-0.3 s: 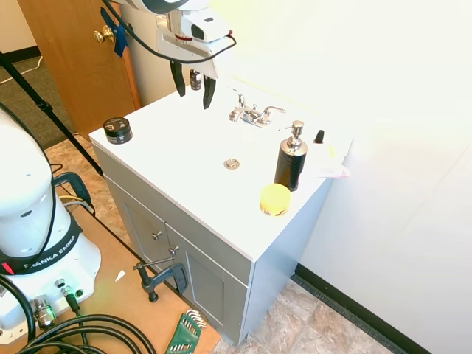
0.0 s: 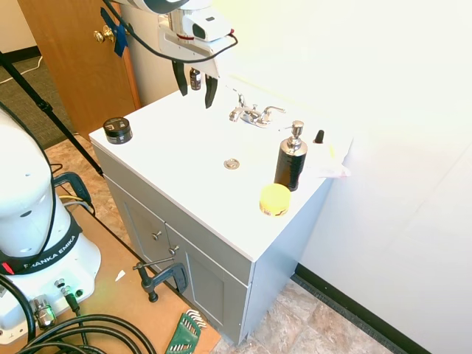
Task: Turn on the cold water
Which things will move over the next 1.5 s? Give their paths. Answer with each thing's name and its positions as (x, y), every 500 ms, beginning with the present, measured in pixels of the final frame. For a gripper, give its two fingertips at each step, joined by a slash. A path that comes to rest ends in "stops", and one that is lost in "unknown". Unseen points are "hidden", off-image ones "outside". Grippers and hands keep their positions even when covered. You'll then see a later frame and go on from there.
gripper: (208, 102)/(186, 91) (255, 92)/(237, 84) (291, 103)/(276, 96) (291, 118)/(276, 111)

